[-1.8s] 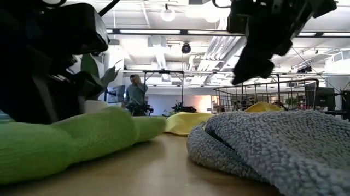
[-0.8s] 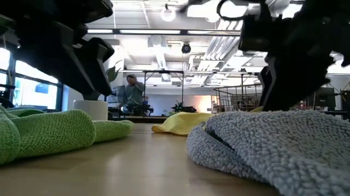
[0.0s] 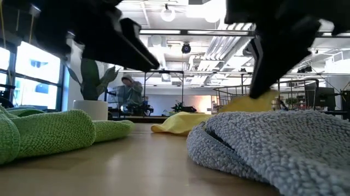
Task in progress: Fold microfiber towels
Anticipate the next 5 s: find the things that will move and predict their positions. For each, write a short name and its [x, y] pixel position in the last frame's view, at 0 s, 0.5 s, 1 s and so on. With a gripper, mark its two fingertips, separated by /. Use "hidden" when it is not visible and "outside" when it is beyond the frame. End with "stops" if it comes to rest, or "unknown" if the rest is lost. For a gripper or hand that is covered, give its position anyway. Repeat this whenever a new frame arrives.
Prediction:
yellow microfiber towel: [223, 118] [221, 105] [220, 99] [220, 91] [220, 86] [215, 85] [206, 86] [188, 76] [176, 75] [170, 75] [166, 61]
robot's left gripper: [159, 67]/[152, 70] [192, 91]/[194, 99] [184, 111]/[185, 124] [175, 103]/[176, 116] [166, 104]/[168, 110] [159, 116]/[162, 121] [156, 101]/[156, 101] [132, 41]/[132, 41] [131, 35]/[131, 35] [132, 31]/[132, 31] [139, 10]/[139, 10]
robot's right gripper: [252, 96]/[252, 96] [237, 57]/[237, 57] [235, 40]/[235, 40] [244, 23]/[244, 23] [246, 20]/[246, 20] [236, 14]/[236, 14] [232, 15]/[232, 15] [219, 12]/[219, 12] [219, 21]/[219, 21] [219, 29]/[219, 29] [215, 21]/[215, 21]

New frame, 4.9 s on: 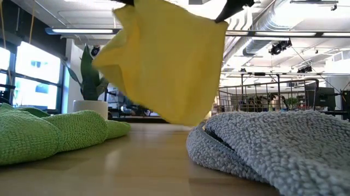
yellow microfiber towel: [165, 60] [170, 67] [172, 69] [170, 69] [169, 90] [178, 106] [178, 110] [176, 115] [173, 119] [172, 122] [176, 124]
robot's left gripper: [140, 8]/[140, 8] [138, 13]/[138, 13] [132, 22]/[132, 22] [132, 22]/[132, 22] [111, 73]/[111, 73] [110, 93]/[110, 93] [128, 93]/[128, 93] [129, 108]/[129, 108] [133, 113]/[133, 113] [138, 97]/[135, 100] [131, 107]/[126, 111]
robot's right gripper: [216, 22]/[216, 22] [217, 20]/[217, 20] [217, 20]/[217, 20] [217, 22]/[217, 22] [248, 55]/[248, 55] [247, 71]/[247, 71] [236, 84]/[236, 84] [234, 100]/[234, 100] [234, 107]/[234, 107] [226, 104]/[227, 101] [222, 115]/[223, 115]

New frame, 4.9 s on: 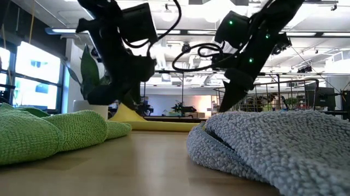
yellow microfiber towel: [176, 124] [178, 125] [180, 125] [180, 125] [181, 125] [183, 126] [184, 127] [184, 127] [184, 127] [182, 124] [179, 125]
robot's left gripper: [138, 103]/[134, 109] [111, 103]/[106, 106] [127, 102]/[121, 103] [166, 109]/[163, 112] [159, 124]/[156, 127] [132, 126]/[127, 126] [173, 104]/[171, 106] [170, 108]/[168, 109] [148, 129]/[145, 131] [124, 123]/[120, 126] [124, 114]/[120, 118]
robot's right gripper: [220, 113]/[222, 112] [238, 132]/[239, 131] [242, 117]/[242, 118] [236, 134]/[237, 134] [248, 139]/[247, 138] [249, 138]/[247, 136] stops

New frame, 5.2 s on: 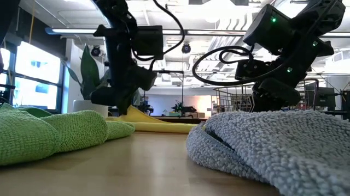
robot's left gripper: [129, 109]/[125, 113] [128, 102]/[125, 105] [119, 118]/[113, 120] [97, 121]/[91, 123] [104, 113]/[97, 114] [124, 114]/[120, 116] [109, 121]/[104, 124] [103, 116]/[98, 119] [114, 123]/[109, 127] [106, 125]/[105, 126] [100, 122]/[100, 122]

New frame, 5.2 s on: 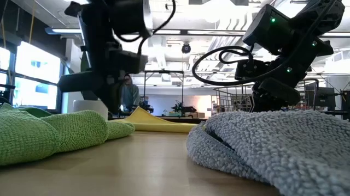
yellow microfiber towel: [180, 125] [181, 125] [186, 127] [192, 127] stops
robot's left gripper: [116, 113]/[116, 113] [129, 118]/[127, 119] [117, 131]/[115, 131] [121, 117]/[119, 117] [120, 128]/[117, 129] [119, 131]/[116, 132] [122, 131]/[119, 132] [126, 131]/[123, 132] [127, 130]/[124, 132] stops
robot's right gripper: [251, 138]/[249, 136] [251, 136]/[249, 135] [262, 135]/[259, 132] [245, 109]/[243, 106] [299, 113]/[297, 109] [334, 134]/[320, 127] [324, 130]/[314, 122] [313, 127]/[306, 118] [315, 126]/[294, 112] [318, 140]/[302, 124] [312, 133]/[307, 128]

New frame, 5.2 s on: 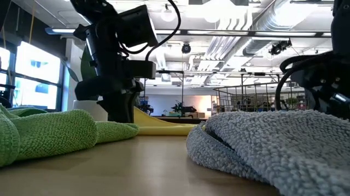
yellow microfiber towel: [194, 127] [200, 124] [191, 120] [170, 120] [155, 118] [142, 117] [145, 118] [148, 114] [159, 115] [169, 120] [178, 123]
robot's left gripper: [130, 130]/[128, 131] [146, 103]/[145, 101] [108, 63]/[104, 59] [90, 64]/[85, 61] [88, 66]/[83, 63] [73, 67]/[68, 64] [78, 61]/[74, 58] [85, 62]/[81, 59] [89, 62]/[85, 60] [94, 61]/[90, 60] [94, 61]/[91, 59]
robot's right gripper: [310, 128]/[310, 127] [270, 100]/[270, 100] [201, 93]/[201, 93] [159, 100]/[159, 100] [131, 85]/[131, 85] [118, 89]/[118, 89] [132, 84]/[132, 84] [161, 76]/[161, 76] [206, 97]/[206, 97] [273, 112]/[273, 112] [208, 94]/[208, 94]

